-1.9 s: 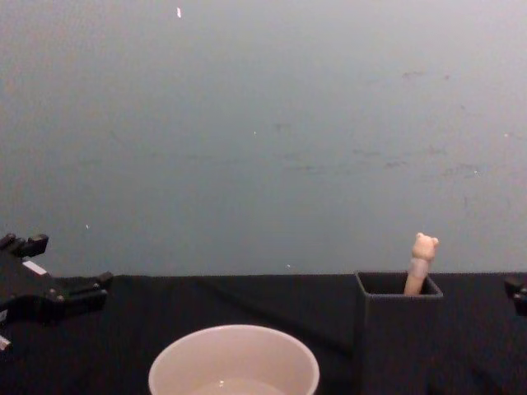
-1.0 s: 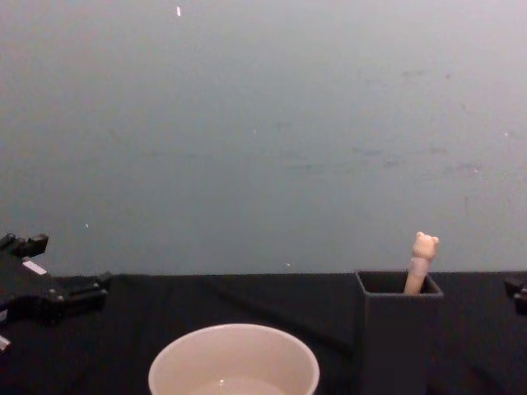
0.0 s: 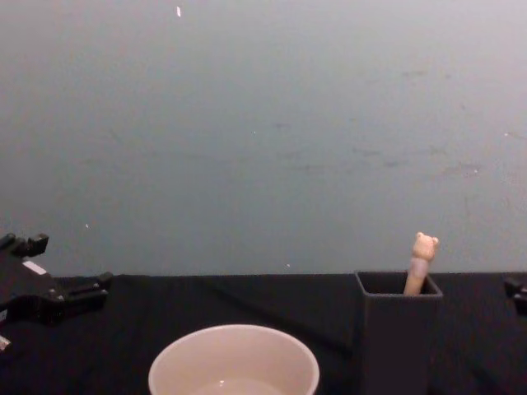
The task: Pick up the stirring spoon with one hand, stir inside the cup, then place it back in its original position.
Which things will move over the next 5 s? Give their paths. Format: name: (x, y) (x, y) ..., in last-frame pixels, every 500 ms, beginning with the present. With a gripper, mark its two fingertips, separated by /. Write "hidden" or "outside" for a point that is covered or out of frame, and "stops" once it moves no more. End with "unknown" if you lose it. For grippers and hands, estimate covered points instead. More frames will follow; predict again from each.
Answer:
metal spoon with bear-shaped handle: (406, 315) (406, 315) (406, 315) (406, 315) (406, 315) (406, 315) (405, 315) (404, 315) (402, 293) (405, 237) (383, 170)
robot's right gripper: (515, 286)/outside (504, 281)/outside (467, 270)/(517, 244) (417, 270)/(464, 251) (380, 262)/(428, 248) (380, 263)/(426, 249) (389, 259)/(416, 251) (400, 256)/(410, 253) (396, 238)/(406, 233) (398, 174)/(409, 167) (378, 103)/(390, 97)

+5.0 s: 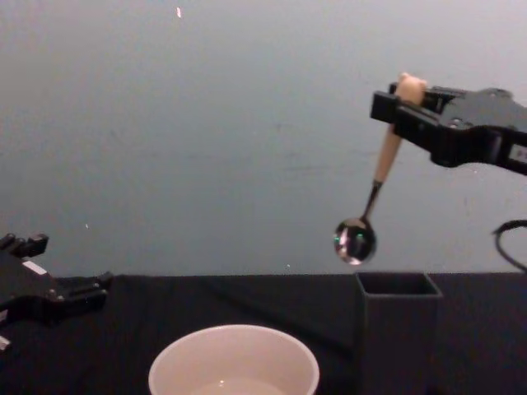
metal spoon with bear-shaped handle: (383, 170) (291, 227) (260, 278) (245, 314) (270, 323) (284, 339) (256, 350) (248, 338) (271, 332) (267, 346) (242, 349)
robot's right gripper: (378, 103)/(390, 97) (286, 159)/(298, 152) (241, 233)/(253, 224) (224, 257)/(236, 246) (240, 265)/(252, 253) (277, 277)/(287, 264) (232, 301)/(244, 286) (224, 278)/(236, 266) (254, 271)/(265, 260) (256, 284)/(267, 272) (215, 289)/(227, 276)

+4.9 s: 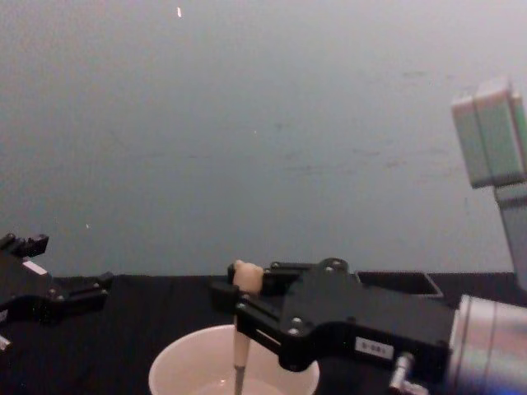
metal spoon with bear-shaped handle: (241, 354) (247, 329) (266, 319) (272, 345) (234, 343) (242, 323) (263, 318) (250, 328) (228, 340) (242, 322) (253, 315)
robot's right gripper: (221, 292)/(233, 279) (222, 266)/(234, 255) (248, 261)/(260, 251) (252, 284)/(263, 273) (208, 288)/(221, 276) (221, 260)/(233, 250) (240, 258)/(252, 249) (252, 279)/(264, 267) (203, 286)/(217, 274) (217, 260)/(229, 250) (231, 259)/(244, 249)

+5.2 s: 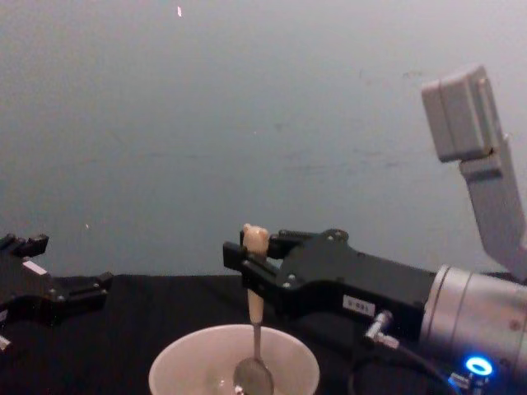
metal spoon with bear-shaped handle: (255, 314) (287, 227) (381, 149) (408, 176) (402, 220) (399, 258) (399, 279) (400, 295) (401, 302) (400, 307) (404, 312)
robot's right gripper: (233, 251)/(245, 242) (269, 156)/(282, 149) (369, 76)/(381, 70) (395, 102)/(407, 95) (382, 155)/(394, 149) (381, 196)/(393, 192) (384, 218)/(395, 215) (386, 233)/(397, 230) (385, 243)/(397, 239) (381, 242)/(399, 238) (366, 245)/(410, 234)

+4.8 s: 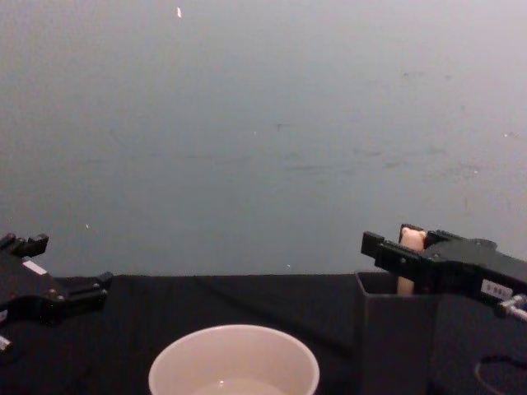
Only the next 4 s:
robot's right gripper: (371, 243)/(405, 235) (362, 246)/(416, 233) (397, 157)/(455, 149) (455, 244)/(518, 228) (446, 306)/(507, 288) (446, 304)/(508, 285) stops

